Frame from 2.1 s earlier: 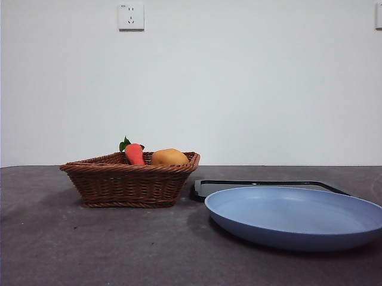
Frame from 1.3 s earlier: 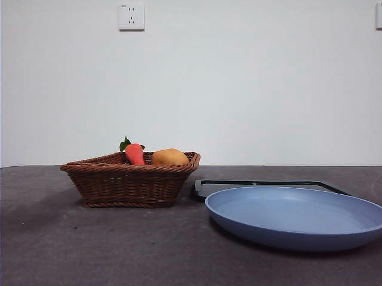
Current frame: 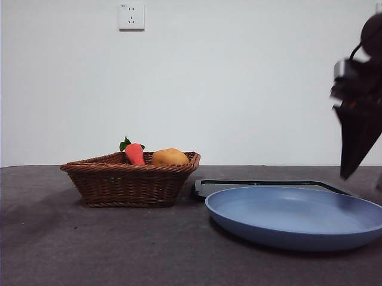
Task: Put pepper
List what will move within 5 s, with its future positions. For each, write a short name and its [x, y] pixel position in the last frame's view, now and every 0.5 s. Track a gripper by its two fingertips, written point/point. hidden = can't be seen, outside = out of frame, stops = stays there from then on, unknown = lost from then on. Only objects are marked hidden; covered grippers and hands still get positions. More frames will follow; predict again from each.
blue plate: [297, 218] [294, 218] [301, 167] [314, 85] [318, 73] [318, 73] [318, 73] [302, 95] [277, 129] [274, 140] [275, 138]
green pepper: hidden hidden hidden hidden hidden hidden [140, 154] [176, 139] [232, 115] [244, 129] [245, 127]
left gripper: outside outside outside [92, 92]/[116, 82] [114, 162]/[137, 163] [116, 187]/[131, 190] [122, 170]/[132, 175] [157, 145]/[168, 150] [210, 122]/[224, 126] [218, 132]/[237, 137] [208, 79]/[229, 73]
right gripper: [344, 179]/[377, 189] [349, 213]/[355, 217] [362, 152]/[366, 156] [377, 82]/[381, 86] outside outside outside outside [337, 132]/[342, 136] stops

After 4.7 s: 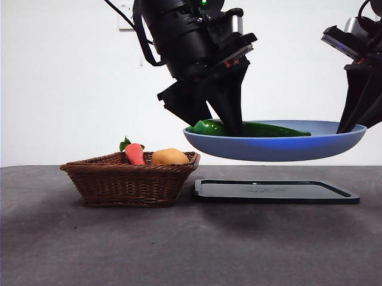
blue plate: [275, 140] [275, 137] [274, 160] [274, 179] [275, 183] stops
green pepper: [245, 130] [244, 125] [254, 152] [262, 174] stops
left gripper: [217, 131]/[239, 137] [202, 48]/[223, 35] outside outside outside outside outside outside outside outside outside
right gripper: [338, 135]/[343, 139] [337, 134]/[342, 138] [329, 158]/[334, 161] [322, 176]/[329, 180] [321, 143]/[339, 151] [334, 36]/[353, 46] outside outside outside outside outside

